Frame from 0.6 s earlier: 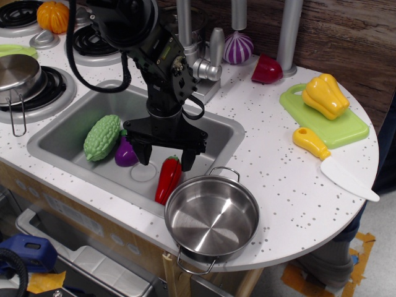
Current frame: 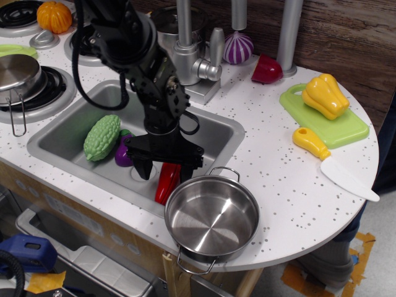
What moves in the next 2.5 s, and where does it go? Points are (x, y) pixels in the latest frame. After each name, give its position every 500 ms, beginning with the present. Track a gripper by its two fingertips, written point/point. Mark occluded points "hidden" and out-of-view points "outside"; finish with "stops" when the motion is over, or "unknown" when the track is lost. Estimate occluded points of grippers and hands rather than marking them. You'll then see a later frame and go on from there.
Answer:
red chili pepper: (168, 183) (164, 182) (161, 157) (167, 132) (193, 178) (212, 223)
black robot gripper: (146, 179)/(184, 185) (147, 188)/(177, 191) (145, 162)/(175, 167) (148, 137)/(183, 143) (172, 186)/(210, 183) (190, 232)/(229, 222)

